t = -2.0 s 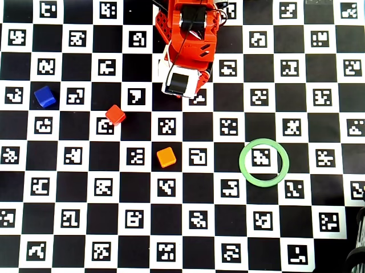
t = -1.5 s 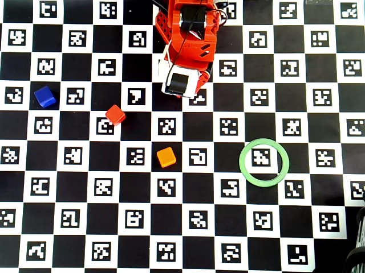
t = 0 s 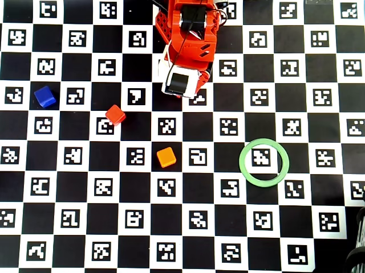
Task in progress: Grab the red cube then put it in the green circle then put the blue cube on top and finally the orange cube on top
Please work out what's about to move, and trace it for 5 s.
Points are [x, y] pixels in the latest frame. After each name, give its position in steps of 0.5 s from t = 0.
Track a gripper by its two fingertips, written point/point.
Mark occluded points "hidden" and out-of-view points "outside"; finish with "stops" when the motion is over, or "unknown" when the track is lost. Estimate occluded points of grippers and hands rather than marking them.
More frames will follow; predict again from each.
red robot gripper: [179, 96]/[183, 96] [178, 97]/[183, 97] [179, 96]/[185, 97] [181, 90]/[187, 95] [165, 96]/[170, 109] [132, 96]/[135, 120] [119, 101]/[122, 128] [115, 104]/[117, 134] [114, 107]/[116, 137] [114, 107]/[113, 138] [117, 107]/[110, 137]

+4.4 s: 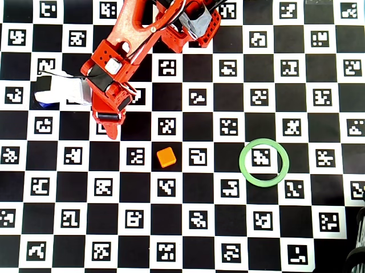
red cube: hidden hidden hidden hidden hidden hidden hidden hidden hidden [269, 146] [276, 154]
red robot gripper: [113, 107]/[113, 139] [116, 106]/[111, 136] [119, 108]/[106, 138] [120, 108]/[100, 136] [120, 109]/[102, 133] [120, 109]/[107, 127] [117, 111]/[107, 126] [142, 122]/[136, 139] [214, 139]/[215, 157] [271, 139]/[276, 159] [277, 146]/[282, 168]

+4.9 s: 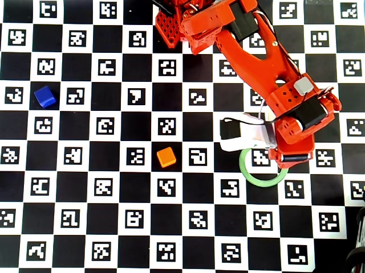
red cube: [277, 152] [276, 159] [271, 162] [266, 162] stops
red robot gripper: [278, 145]/[282, 167] [276, 151]/[280, 173] [271, 155]/[275, 176] [267, 154]/[270, 175] [265, 154]/[267, 175] [265, 154]/[267, 175] [265, 154]/[267, 176] [264, 154]/[266, 180] [264, 153]/[266, 183] [263, 152]/[265, 183] [237, 150]/[239, 182]

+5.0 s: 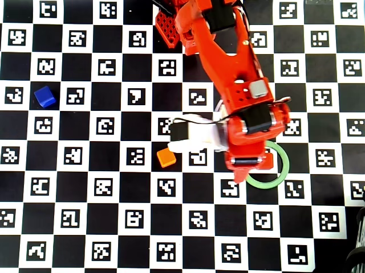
red robot gripper: [237, 150]/[239, 182] [154, 132]/[157, 164] [71, 98]/[79, 128] [41, 78]/[48, 107] [38, 84]/[46, 113] [37, 88]/[44, 119] [41, 90]/[48, 120] [42, 91]/[47, 123] [42, 90]/[49, 123] [43, 90]/[53, 123] [43, 89]/[52, 117]

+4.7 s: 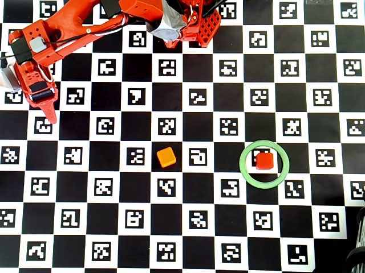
blue cube: hidden hidden [48, 94] [46, 88] [43, 84] hidden hidden hidden [278, 155] [277, 157] [269, 158]
red robot gripper: [43, 89]/[54, 123] [43, 89]/[51, 113] [44, 87]/[52, 105] [42, 81]/[49, 100] [50, 84]/[55, 103] [114, 120]/[116, 139] [200, 142]/[202, 161] [236, 144]/[238, 165] [271, 147]/[274, 169] [276, 150]/[281, 172] [269, 150]/[273, 172]

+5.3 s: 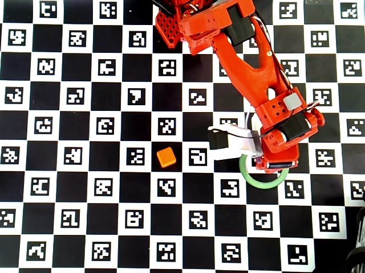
red robot gripper: [267, 150]/[270, 171] [272, 149]/[275, 171] [272, 150]/[275, 172] [272, 151]/[275, 173] [271, 151]/[274, 174] [268, 151]/[272, 174] [268, 151]/[271, 174] [267, 151]/[270, 176] [266, 150]/[267, 183] [262, 147]/[262, 188] [244, 145]/[246, 185]

